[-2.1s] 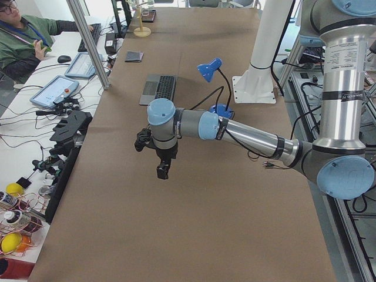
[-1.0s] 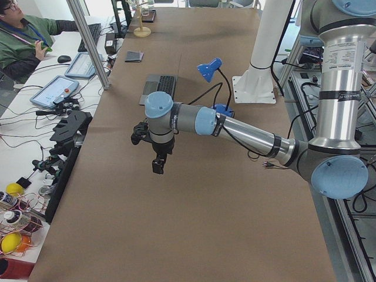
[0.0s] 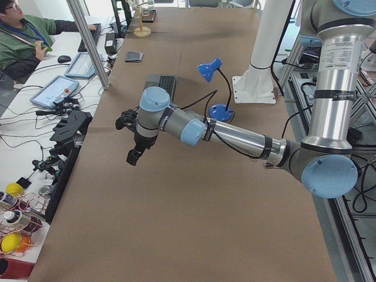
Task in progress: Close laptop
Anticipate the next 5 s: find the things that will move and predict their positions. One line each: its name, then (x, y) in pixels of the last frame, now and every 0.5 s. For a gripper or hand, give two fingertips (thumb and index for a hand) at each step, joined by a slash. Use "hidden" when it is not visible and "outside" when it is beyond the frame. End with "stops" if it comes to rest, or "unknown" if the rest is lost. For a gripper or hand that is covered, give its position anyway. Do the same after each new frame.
hand on the right: (92, 30)/(96, 28) (86, 32)/(90, 31) (80, 33)/(83, 35) (79, 33)/(81, 35) (78, 32)/(82, 33) (78, 32)/(82, 32) (78, 32)/(82, 32) (78, 32)/(82, 32) (78, 32)/(82, 32) (71, 29)/(73, 28) (56, 23)/(56, 21)
robot's left gripper: (132, 162)/(145, 147) (133, 155)/(146, 141) (145, 133)/(154, 118) (155, 110)/(161, 96) (162, 98)/(164, 92) (174, 89)/(174, 89) (181, 79)/(181, 79) (185, 77)/(185, 77) (186, 77)/(186, 77) (184, 78)/(184, 78) (182, 78)/(182, 78)
robot's right gripper: outside outside (187, 4)/(187, 1) (186, 13)/(187, 11) (187, 27)/(188, 27) (193, 36)/(193, 36) (195, 44)/(195, 44) (196, 50)/(196, 50) (194, 54)/(194, 54) (186, 57)/(186, 57) (182, 60)/(182, 60)

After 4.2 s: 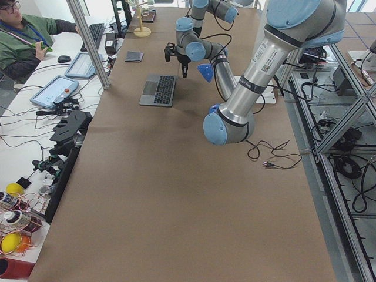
hand on the right: (78, 32)/(82, 32) (63, 26)/(65, 25) (49, 20)/(48, 17) (34, 14)/(31, 9) (29, 13)/(25, 7) stops
robot's left gripper: (185, 77)/(185, 77) (183, 78)/(183, 78) (181, 78)/(181, 78) (178, 79)/(178, 79) (171, 80)/(171, 80) (163, 82)/(163, 82) (157, 85)/(157, 85) (155, 88)/(155, 88) (151, 92)/(151, 92) (148, 94)/(148, 94) (148, 99)/(148, 99)
robot's right gripper: (191, 55)/(191, 55) (183, 59)/(183, 59) (180, 60)/(180, 60) (175, 59)/(175, 59) (172, 61)/(172, 61) (167, 63)/(167, 63) (163, 64)/(163, 64) (158, 68)/(158, 68) (153, 71)/(153, 71) (151, 74)/(151, 74) (151, 76)/(151, 76)

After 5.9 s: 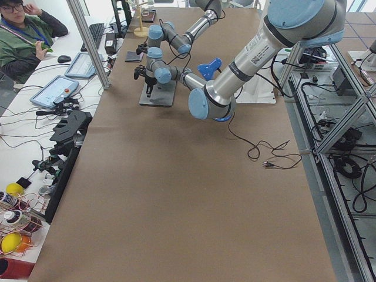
robot's left gripper: (149, 96)/(149, 96) (151, 89)/(152, 87) (151, 91)/(156, 82) (147, 116)/(156, 104) (153, 171)/(164, 154) (165, 195)/(173, 174) (164, 195)/(171, 173) (164, 190)/(172, 169) stops
robot's right gripper: (150, 74)/(150, 74) (150, 59)/(150, 59) (159, 35)/(160, 30) (175, 14)/(175, 8) (191, 3)/outside (197, 1)/outside stops

